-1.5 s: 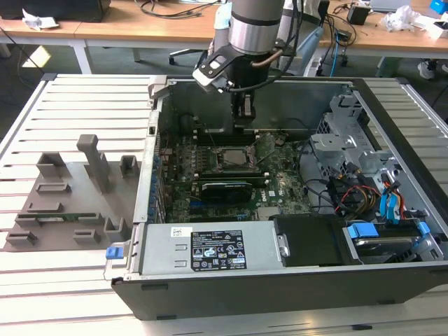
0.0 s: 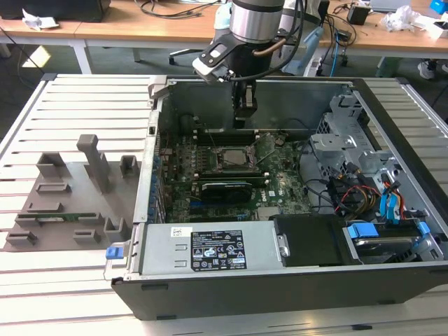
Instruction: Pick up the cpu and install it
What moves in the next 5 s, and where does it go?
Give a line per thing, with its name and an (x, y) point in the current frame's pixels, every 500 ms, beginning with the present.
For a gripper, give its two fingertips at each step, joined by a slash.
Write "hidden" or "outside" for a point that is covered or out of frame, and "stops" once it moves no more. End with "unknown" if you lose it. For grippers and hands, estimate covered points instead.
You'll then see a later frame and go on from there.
gripper: (237, 128)/(237, 128) (238, 128)/(238, 128) (241, 128)/(241, 128) (246, 128)/(246, 128) (252, 128)/(252, 128) (260, 128)/(260, 127) (264, 128)/(264, 127) (269, 128)/(269, 127) (272, 128)/(272, 127) (275, 129)/(275, 128) (278, 132)/(278, 132)

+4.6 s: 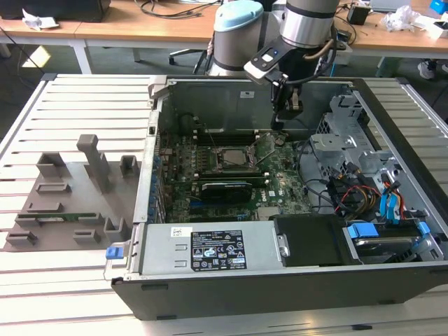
metal CPU socket cover: (262, 148) (262, 148) (262, 148) (260, 147) (258, 147) (255, 146) (253, 146) (250, 146) (247, 147) (245, 147) (242, 148)
gripper: (276, 130)/(276, 129) (280, 133)/(279, 133) (281, 139)/(281, 139) (278, 142)/(278, 142) (270, 142)/(270, 142) (265, 142)/(265, 142) (262, 142)/(262, 142) (258, 143)/(258, 142) (254, 143)/(254, 143) (251, 143)/(251, 143) (245, 145)/(245, 144)

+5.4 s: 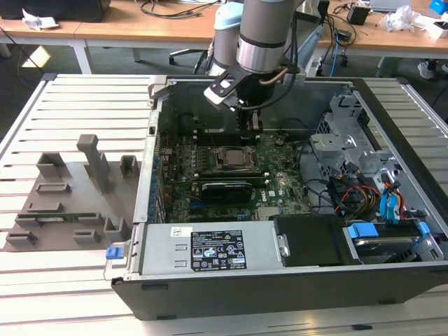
metal CPU socket cover: (240, 149) (238, 151) (237, 152) (235, 154) (234, 155) stops
gripper: (242, 145)/(242, 145) (238, 146)/(238, 146) (234, 146)/(234, 146) (232, 147)/(232, 147) (229, 148)/(229, 148) (227, 151)/(227, 151) (225, 155)/(225, 155) (225, 157)/(225, 157) (225, 157)/(225, 157) (230, 154)/(230, 154) (231, 148)/(231, 148)

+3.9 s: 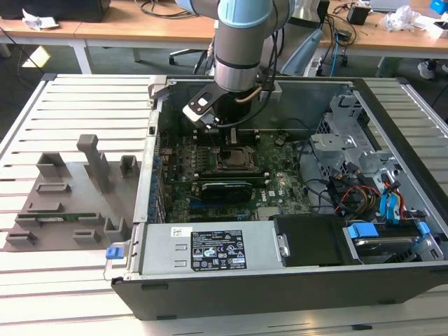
gripper: (225, 157)/(225, 157) (229, 155)/(229, 155) (231, 149)/(231, 149) (231, 146)/(231, 146) (232, 144)/(232, 144) (232, 141)/(232, 141) (232, 137)/(232, 137) (233, 132)/(233, 131) stops

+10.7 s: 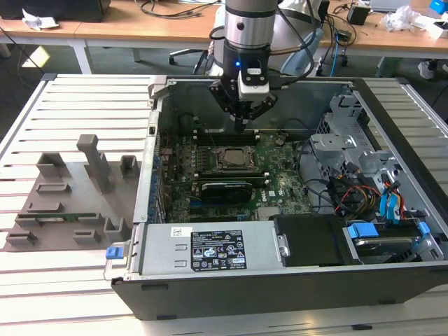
gripper: (239, 132)/(239, 132) (240, 132)/(240, 132) (241, 132)/(240, 132) (241, 131)/(241, 131) (241, 130)/(241, 130) (241, 130)/(241, 130) (242, 130)/(241, 130) (242, 130)/(241, 130) (238, 130)/(238, 130) (230, 130)/(230, 130) (225, 130)/(225, 130)

